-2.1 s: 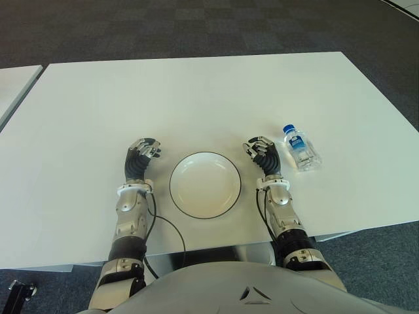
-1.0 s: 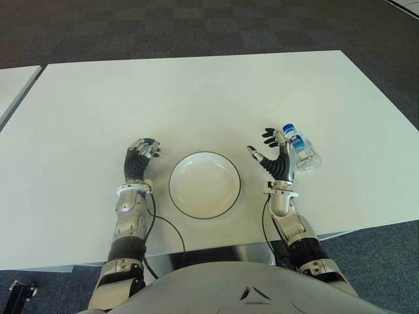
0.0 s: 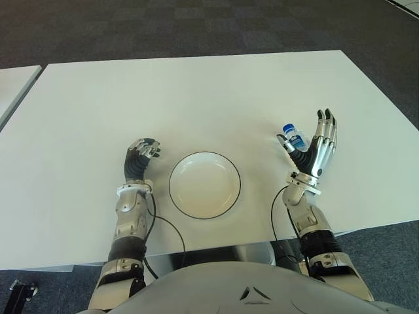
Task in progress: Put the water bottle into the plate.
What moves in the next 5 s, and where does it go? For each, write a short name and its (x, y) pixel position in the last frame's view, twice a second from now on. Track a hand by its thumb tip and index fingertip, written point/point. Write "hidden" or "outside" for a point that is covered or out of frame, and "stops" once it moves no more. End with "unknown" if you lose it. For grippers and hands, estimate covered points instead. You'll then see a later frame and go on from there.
clear water bottle with blue cap: (302, 149) (302, 149) (302, 149) (300, 148) (294, 145) (289, 143) (289, 144) (289, 143) (288, 143) (288, 143) (285, 140)
right robot hand: (278, 135)/(319, 111) (287, 126)/(328, 108) (287, 125)/(325, 113) (279, 134)/(311, 120) (271, 142)/(296, 124) (266, 148)/(290, 128) (268, 150)/(291, 126) (267, 149)/(291, 125) (266, 148)/(291, 126) (268, 147)/(291, 126) (263, 143)/(288, 125)

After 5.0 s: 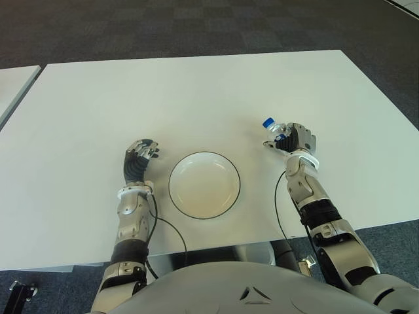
clear water bottle with blue cap: (285, 140) (278, 132) (268, 118) (243, 125) (216, 149) (208, 168) (211, 177) (213, 183) (213, 187) (214, 189) (214, 191)
right robot hand: (263, 143)/(288, 125) (253, 136)/(280, 114) (240, 125)/(268, 96) (215, 139)/(234, 99) (197, 171)/(201, 129) (196, 189)/(195, 151) (203, 198)/(197, 161) (210, 206)/(198, 169) (215, 210)/(195, 175) (219, 212)/(191, 178) (215, 212)/(185, 173)

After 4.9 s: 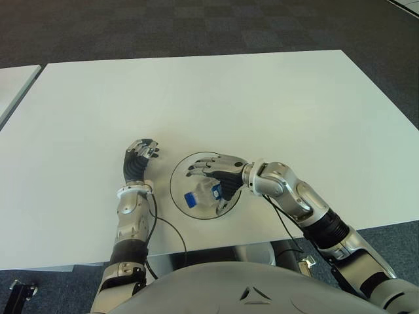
clear water bottle with blue cap: (215, 190) (211, 197) (203, 184) (202, 175) stops
right robot hand: (218, 213)/(187, 175) (204, 207)/(181, 167) (200, 205)/(180, 166) (199, 203)/(180, 163) (198, 193)/(183, 150) (207, 170)/(202, 120) (225, 147)/(235, 101) (238, 138)/(254, 99) (241, 144)/(254, 110) (244, 148)/(257, 121) (247, 146)/(258, 128)

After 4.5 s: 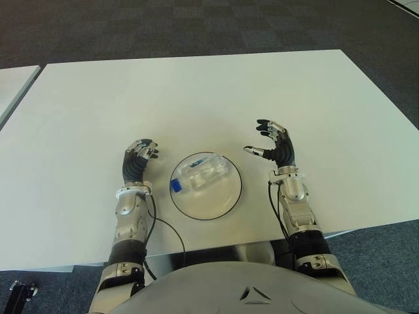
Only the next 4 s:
right robot hand: (244, 148)/(257, 121) (247, 146)/(258, 128) (251, 143)/(259, 134) (255, 136)/(263, 130) (259, 132)/(267, 128) (251, 133)/(258, 127) (245, 138)/(250, 131) (243, 142)/(248, 136) (244, 145)/(249, 139)

